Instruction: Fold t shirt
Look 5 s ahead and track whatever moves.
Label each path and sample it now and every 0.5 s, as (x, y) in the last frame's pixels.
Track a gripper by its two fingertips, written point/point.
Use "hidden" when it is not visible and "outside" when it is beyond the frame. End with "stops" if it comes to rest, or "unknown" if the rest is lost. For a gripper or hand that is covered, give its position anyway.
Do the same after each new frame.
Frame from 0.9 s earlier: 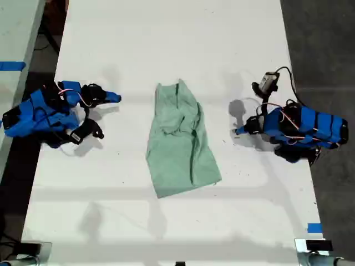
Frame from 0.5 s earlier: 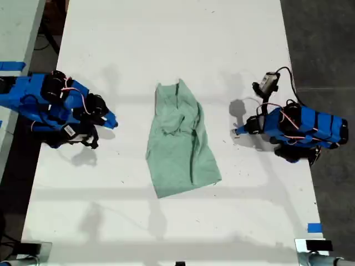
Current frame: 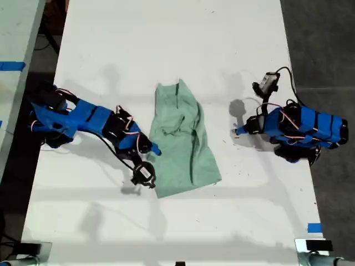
green t-shirt: (180, 145) (180, 145) (169, 147) (169, 145) (171, 144) (172, 144) (174, 144) (173, 144) (167, 141) (161, 138) (159, 137)
robot's left gripper: (147, 163)/(159, 158) (153, 174)/(161, 171) (144, 172)/(145, 172) (151, 157)/(151, 157) (178, 164)/(184, 163) (185, 168)/(194, 166) (189, 169)/(196, 166) (190, 164)/(196, 161) (176, 156)/(183, 154) (149, 145)/(157, 143) (125, 144)/(125, 144)

